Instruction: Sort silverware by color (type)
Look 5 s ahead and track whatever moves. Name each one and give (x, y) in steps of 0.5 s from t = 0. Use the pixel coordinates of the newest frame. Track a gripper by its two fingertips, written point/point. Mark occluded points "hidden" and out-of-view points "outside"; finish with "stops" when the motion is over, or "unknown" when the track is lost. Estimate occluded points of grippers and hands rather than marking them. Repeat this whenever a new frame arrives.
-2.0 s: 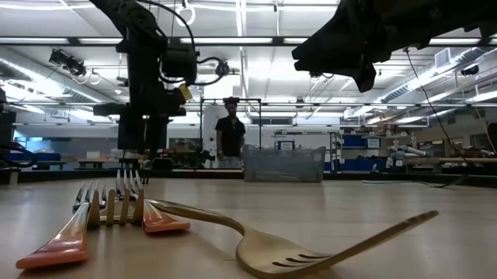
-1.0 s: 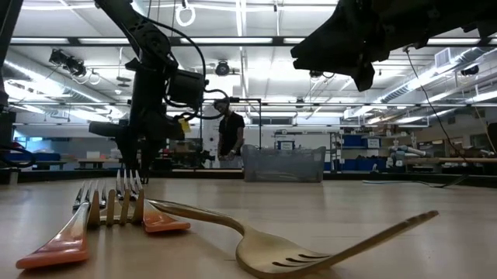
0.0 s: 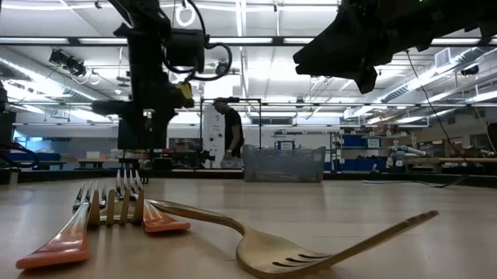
robot's left gripper: (158, 147)/(146, 150) (131, 145)/(115, 146) (146, 143)/(133, 146) (151, 158)/(149, 164) (149, 162)/(148, 169) (146, 167)/(146, 174) (139, 174)/(139, 183) (141, 176)/(141, 179) (129, 170)/(129, 170) (141, 127)/(141, 127) (128, 93)/(128, 93)
robot's right gripper: (295, 62)/(298, 71) (296, 65)/(299, 74) (296, 64)/(299, 73) (296, 63)/(298, 72) (296, 63)/(298, 73) (296, 62)/(299, 71) (295, 60)/(298, 70) (296, 60)/(298, 70) (296, 59)/(299, 69) (300, 54)/(302, 65) (300, 53)/(302, 63)

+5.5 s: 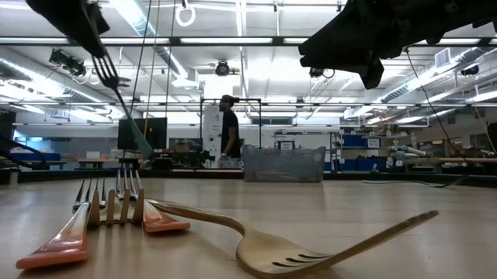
teal-handled fork: (123, 105) (81, 68) (6, 62) hidden hidden hidden hidden hidden hidden hidden hidden
robot's left gripper: (100, 55)/(100, 55) (58, 10)/(58, 10) outside outside outside outside outside outside outside outside (27, 12)/outside
robot's right gripper: (300, 53)/(302, 64) (300, 54)/(302, 64) (299, 55)/(302, 65) (286, 52)/(289, 60) (280, 47)/(284, 55) (276, 31)/(279, 41) (275, 13)/(276, 25) (279, 7)/(277, 19) (283, 4)/(279, 16) outside/(281, 12) (285, 6)/(281, 17)

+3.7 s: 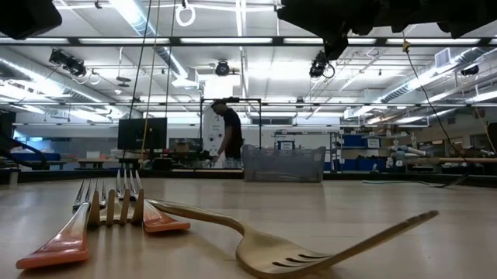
gold fork: (276, 242) (276, 242) (276, 242) (276, 242) (276, 242) (276, 242) (276, 242) (276, 242) (276, 242) (276, 242) (286, 231)
gold fork: (116, 211) (116, 211) (116, 211) (116, 211) (116, 211) (116, 211) (116, 211) (116, 211) (116, 211) (116, 211) (102, 210)
pink-handled fork: (72, 230) (72, 230) (72, 230) (72, 230) (72, 230) (72, 230) (72, 230) (72, 230) (72, 230) (72, 230) (55, 231)
pink-handled fork: (148, 207) (148, 207) (148, 207) (148, 207) (148, 207) (148, 207) (148, 207) (148, 207) (148, 207) (148, 207) (130, 204)
robot's left gripper: outside outside outside (71, 23)/outside (154, 66)/(137, 57) (183, 144)/(165, 145) (174, 144)/(148, 142) (200, 121)/(171, 116) (213, 151)/(182, 150) (203, 198)/(166, 204) (210, 212)/(185, 214)
robot's right gripper: (282, 4)/(279, 16) (284, 0)/(280, 13) (285, 1)/(281, 13) (285, 16)/(281, 25) (299, 86)/(298, 92) (304, 99)/(307, 105) (278, 114)/(284, 119) (297, 76)/(302, 84) (320, 73)/(323, 80) (328, 79)/(331, 85) (319, 69)/(323, 77)

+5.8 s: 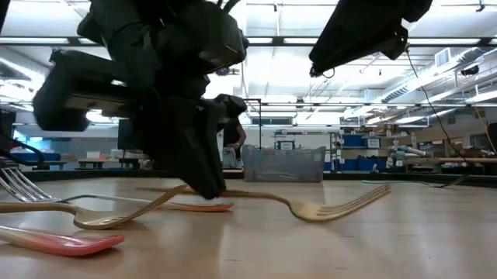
gold fork: (273, 200) (280, 126) (290, 113) (296, 106) (310, 69) (314, 19) (309, 5) (303, 2) hidden hidden hidden
robot's left gripper: (215, 191)/(213, 192) (253, 128)/(252, 129) (270, 118)/(270, 118) (288, 113)/(288, 113) (315, 71)/(315, 70) outside outside outside outside outside outside
robot's right gripper: (314, 62)/(318, 70) (303, 66)/(305, 72) (309, 65)/(311, 64) (339, 53)/(343, 54) (361, 53)/(367, 57) outside outside outside outside outside outside

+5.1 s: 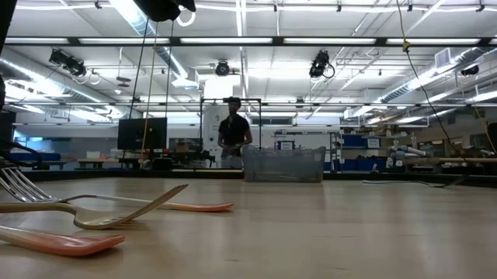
gold fork: hidden hidden hidden (340, 6) (369, 14) (407, 29) (436, 31) (464, 34) (488, 47) hidden hidden
robot's left gripper: outside outside (305, 18)/(308, 10) (276, 45)/(276, 38) (246, 71)/(243, 65) (237, 85)/(232, 81) (257, 90)/(253, 87) (251, 114)/(248, 115) (263, 88)/(257, 86) (263, 82)/(261, 81) (233, 47)/(228, 42)
robot's right gripper: outside outside outside outside (335, 5)/(337, 8) (379, 36)/(381, 38) (416, 41)/(418, 43) (476, 40)/(478, 42) outside outside outside

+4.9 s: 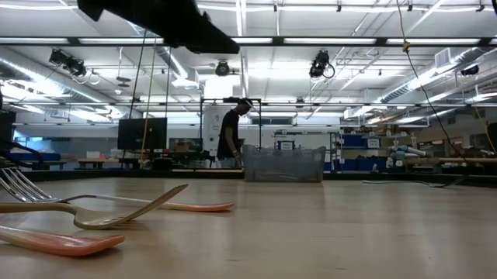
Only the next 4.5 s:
robot's left gripper: (238, 47)/(234, 43) (229, 50)/(224, 46) (228, 44)/(221, 40) (226, 49)/(219, 44) (234, 50)/(229, 50) (240, 51)/(238, 51) (236, 53)/(231, 52) (222, 51)/(215, 45) (202, 60)/(196, 52) (195, 69)/(188, 62)
robot's right gripper: outside outside outside outside outside outside outside outside (448, 97)/(455, 96) (411, 107)/(417, 106)

